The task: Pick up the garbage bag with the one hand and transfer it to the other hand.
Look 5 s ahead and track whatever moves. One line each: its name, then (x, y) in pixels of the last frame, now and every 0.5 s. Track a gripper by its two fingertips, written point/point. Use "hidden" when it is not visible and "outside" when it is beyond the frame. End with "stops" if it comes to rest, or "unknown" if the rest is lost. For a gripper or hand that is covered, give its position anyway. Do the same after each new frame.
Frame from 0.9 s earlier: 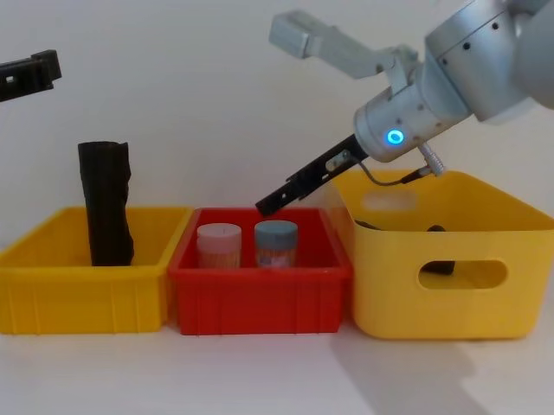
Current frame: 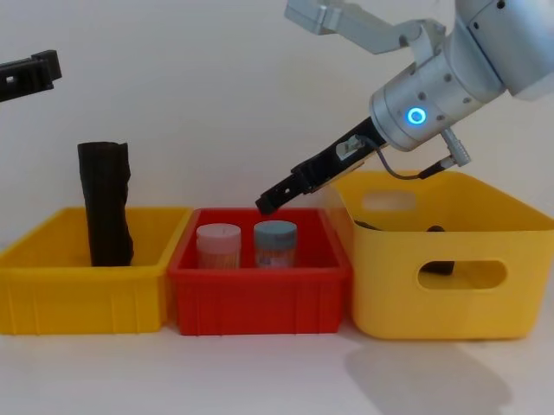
blue-lidded toothpick jar: (276, 257) (276, 257) (276, 257) (276, 257) (276, 257) (276, 257) (276, 257) (275, 256) (271, 255) (273, 253) (280, 242)
right gripper: (261, 208)/(276, 201) (253, 219)/(271, 210) (250, 229)/(269, 218) (249, 239)/(267, 226) (249, 243)/(267, 229) (249, 247)/(267, 233) (248, 250)/(266, 235) (249, 251)/(265, 237) (254, 248)/(263, 239) (255, 245)/(265, 236) (262, 232)/(273, 224)

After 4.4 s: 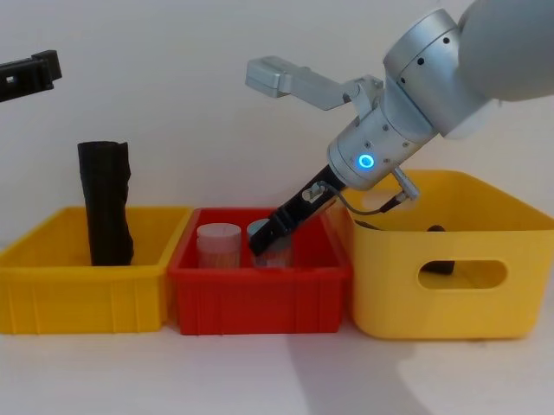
blue-lidded toothpick jar: (271, 255) (279, 244) (286, 233) (294, 217) (298, 181) (306, 146) (352, 121) (394, 124) (413, 214) hidden hidden
right gripper: (254, 248)/(263, 239) (261, 235)/(271, 227) (268, 222)/(280, 215) (275, 203)/(288, 198) (281, 165)/(295, 164) (289, 129)/(304, 131) (336, 102)/(349, 107) (380, 89)/(392, 93) (405, 128)/(423, 118) (411, 140)/(439, 129) (413, 123)/(442, 114)

